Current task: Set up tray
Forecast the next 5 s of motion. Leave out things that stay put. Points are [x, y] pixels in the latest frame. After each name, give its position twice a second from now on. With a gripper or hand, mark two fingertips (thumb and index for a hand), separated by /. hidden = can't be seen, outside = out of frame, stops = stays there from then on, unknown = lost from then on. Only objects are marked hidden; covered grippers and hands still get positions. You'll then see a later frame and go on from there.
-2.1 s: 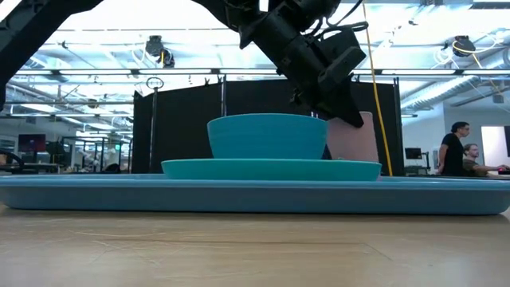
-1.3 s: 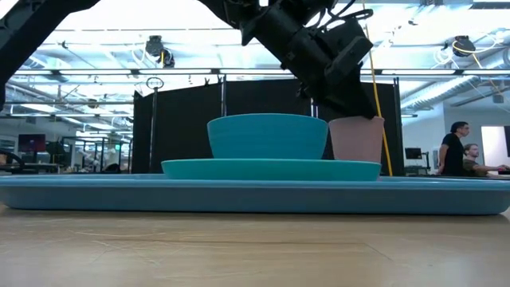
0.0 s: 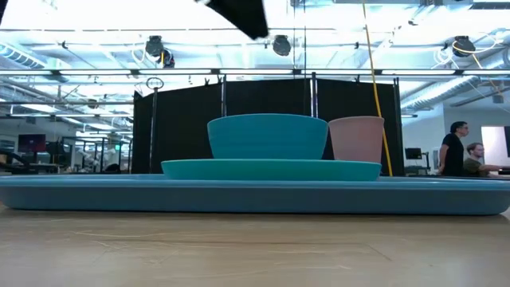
robot's left gripper: [256, 38]/[265, 36] [145, 63]/[155, 55] outside outside outside outside outside outside outside outside outside

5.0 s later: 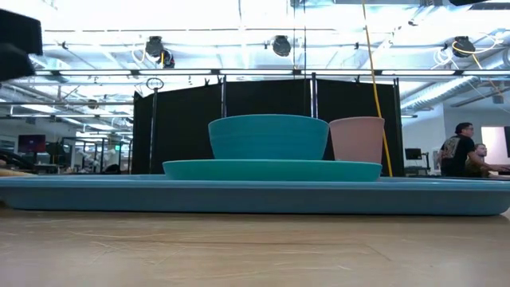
blue bowl: [268, 143] [268, 143] [268, 143] [268, 143] [268, 143] [268, 143] [268, 143] [278, 143] stops
yellow cloth napkin: [6, 174] [10, 169] [11, 162] [37, 152] [65, 164] [80, 168] [94, 173] [127, 179] stops
robot's left gripper: outside outside outside [51, 124]/[51, 124] [125, 142]/[125, 142] [160, 152]/[160, 152] [174, 157]/[174, 157] [185, 160]/[186, 160] [183, 156]/[191, 159] [158, 153]/[160, 154] [141, 177]/[142, 177]

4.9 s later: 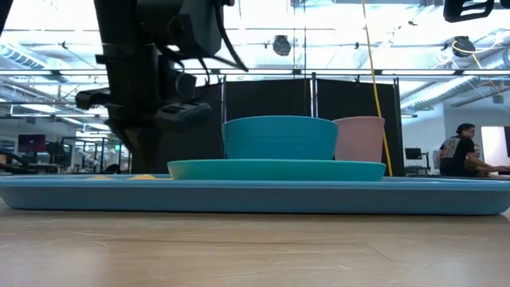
robot's left gripper: [144, 169]/[145, 169] [145, 192]/[146, 192] [152, 191]/[153, 191] [150, 189]/[155, 190] [154, 170]/[161, 172] [171, 83]/[178, 80] [161, 22]/[167, 15] [160, 11]/[165, 6] [162, 19]/[167, 14] stops
robot's right gripper: outside outside outside outside outside outside [334, 34]/[329, 38] [277, 34]/[277, 37] [267, 99]/[268, 101] [264, 126]/[270, 132] [262, 151]/[268, 157]

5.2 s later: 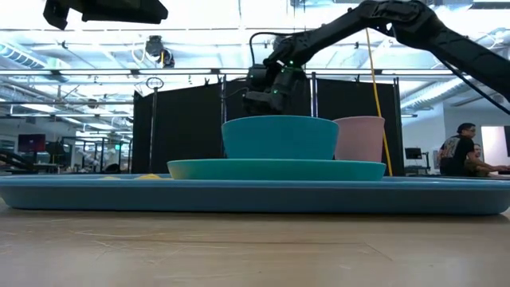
robot's left gripper: [162, 20]/[167, 16] [161, 23]/[167, 19] [161, 23]/[166, 19] [181, 60]/[187, 59] [197, 81]/[201, 82] [223, 105]/[223, 105] [240, 125]/[240, 126] [250, 113]/[251, 113] [225, 116]/[227, 117] [224, 118]/[225, 119] [233, 131]/[233, 134]
robot's right gripper: [256, 150]/[262, 155] [257, 164]/[263, 170] [255, 174]/[261, 179] [255, 124]/[260, 130] [276, 77]/[272, 87] [342, 53]/[326, 69] [333, 57]/[321, 71] [329, 63]/[318, 75] [330, 65]/[319, 75] [331, 66]/[320, 75] [330, 69]/[320, 78]

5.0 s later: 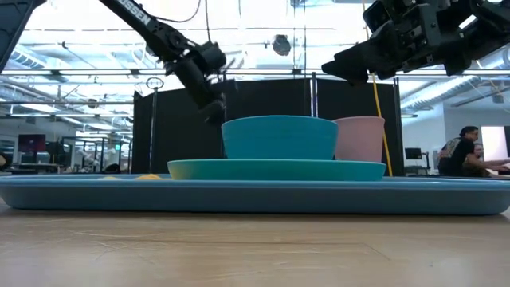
human hand: outside outside outside [16, 0]/[72, 38] [33, 0]/[102, 69] [44, 10]/[114, 115] [44, 28]/[102, 155] [37, 58]/[91, 188] [22, 68]/[76, 201] [0, 88]/[4, 238] outside
robot's left gripper: [233, 131]/[233, 134] [229, 153]/[226, 156] [238, 164]/[234, 166] [244, 161]/[238, 164] [246, 172]/[239, 175] [252, 173]/[246, 177] [252, 178]/[245, 181] [253, 179]/[246, 182] [253, 179]/[246, 181] [248, 182]/[246, 183] [248, 183]/[247, 183]
robot's right gripper: [330, 69]/[320, 78] [325, 78]/[316, 86] [319, 88]/[311, 95] [317, 87]/[311, 94] [317, 87]/[311, 94] [317, 88]/[310, 94] [315, 90]/[310, 96] [315, 87]/[309, 94] [314, 83]/[308, 90] [313, 81]/[308, 89] [312, 86]/[307, 94]

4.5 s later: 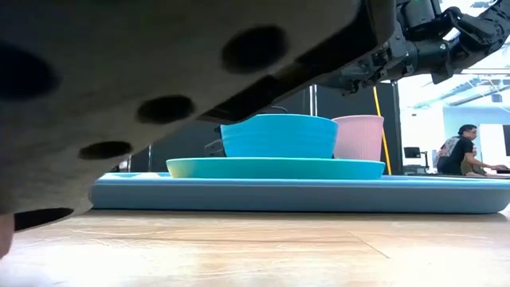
orange-handled fork: hidden hidden hidden hidden hidden hidden [214, 161] [210, 144] [189, 136] [166, 142] [136, 154]
human hand: [0, 88]/[4, 238] outside outside [0, 64]/[5, 183] outside outside outside outside outside outside outside
robot's left gripper: [248, 182]/[246, 183] [248, 183]/[247, 183] [247, 182]/[247, 183] [247, 182]/[247, 182] [247, 181]/[247, 181] [247, 164]/[247, 164] [234, 161]/[234, 161] [227, 145]/[228, 145] [207, 135]/[207, 135] [186, 142]/[187, 142] [159, 145]/[160, 145]
robot's right gripper: [313, 81]/[308, 89] [312, 86]/[307, 94] [308, 91]/[303, 98] [307, 89]/[303, 96] [308, 90]/[303, 96] [312, 96]/[307, 102] [318, 96]/[312, 101] [322, 99]/[314, 103] [325, 98]/[316, 103] [326, 99]/[316, 103] [332, 98]/[322, 102]

